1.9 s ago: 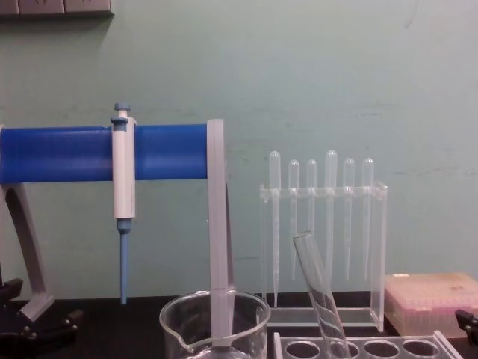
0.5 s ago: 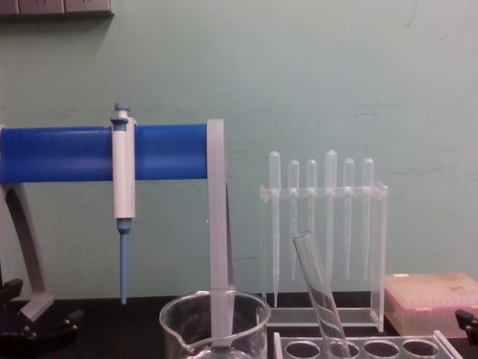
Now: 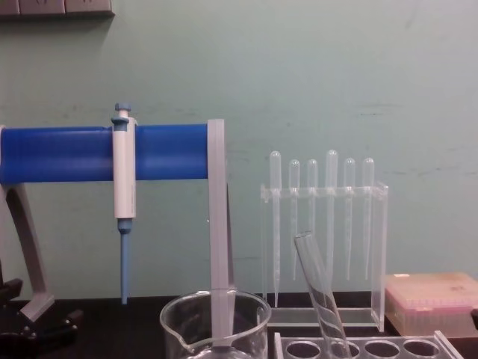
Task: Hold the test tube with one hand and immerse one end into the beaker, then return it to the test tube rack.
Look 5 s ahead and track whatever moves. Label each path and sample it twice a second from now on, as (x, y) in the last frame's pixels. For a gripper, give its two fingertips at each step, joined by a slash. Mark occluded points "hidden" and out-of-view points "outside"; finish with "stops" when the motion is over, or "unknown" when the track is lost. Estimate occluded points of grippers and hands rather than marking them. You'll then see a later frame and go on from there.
glass test tube: (330, 329) (330, 329) (330, 329) (330, 329) (333, 320) (344, 277) (353, 234) (355, 226) stops
robot's right gripper: outside (403, 317)/(452, 265) (311, 315)/(352, 271) (293, 308)/(327, 272) (298, 303)/(314, 284) (311, 246)/(321, 239) (331, 178)/(342, 173) stops

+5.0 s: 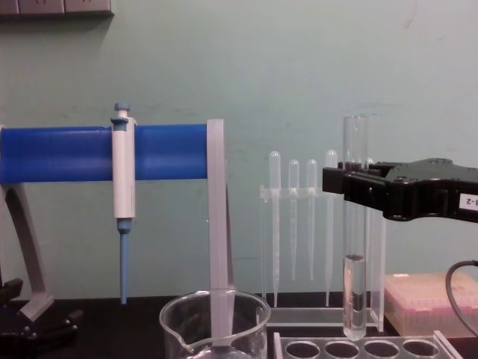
glass test tube: (355, 228) (355, 228) (355, 228) (355, 228) (355, 228) (288, 166) (214, 191) (217, 267) (220, 302) (220, 309) (220, 309)
robot's right gripper: (330, 181)/(342, 176) (330, 181)/(342, 176) (330, 181)/(342, 176) (330, 181)/(342, 176) (330, 181)/(342, 176) (265, 120)/(277, 115) (188, 150)/(201, 144) (191, 230)/(204, 222) (196, 263)/(208, 255) (195, 269)/(208, 261) (196, 268)/(208, 260)

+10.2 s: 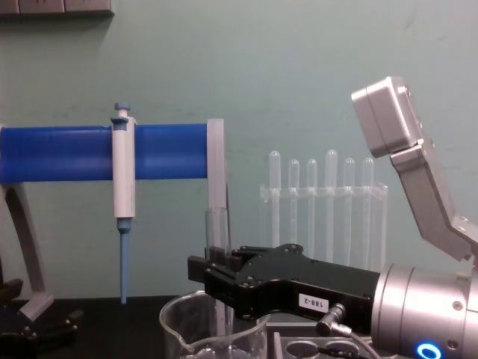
glass test tube: (220, 309) (220, 309) (220, 309) (220, 309) (220, 309) (220, 309) (220, 309) (220, 309) (220, 309) (220, 309) (225, 295)

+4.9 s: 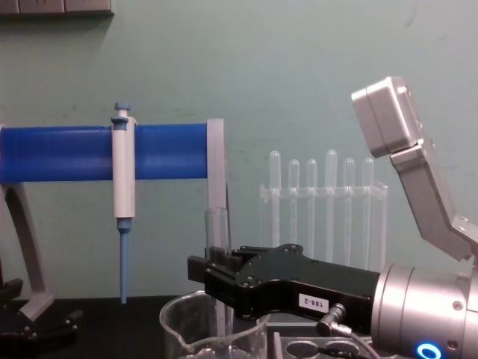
glass test tube: (220, 309) (247, 238) (275, 168) (332, 167) (361, 244) (354, 263) (347, 284) (341, 309) (338, 324) (331, 329) (329, 330)
robot's right gripper: (196, 268)/(208, 259) (195, 258)/(208, 250) (212, 117)/(225, 112) (314, 116)/(327, 112) (342, 202)/(354, 196) (329, 216)/(341, 210) (327, 239)/(338, 232) (316, 267)/(327, 259) (310, 288)/(321, 279) (328, 315)/(362, 288) (472, 333)/outside

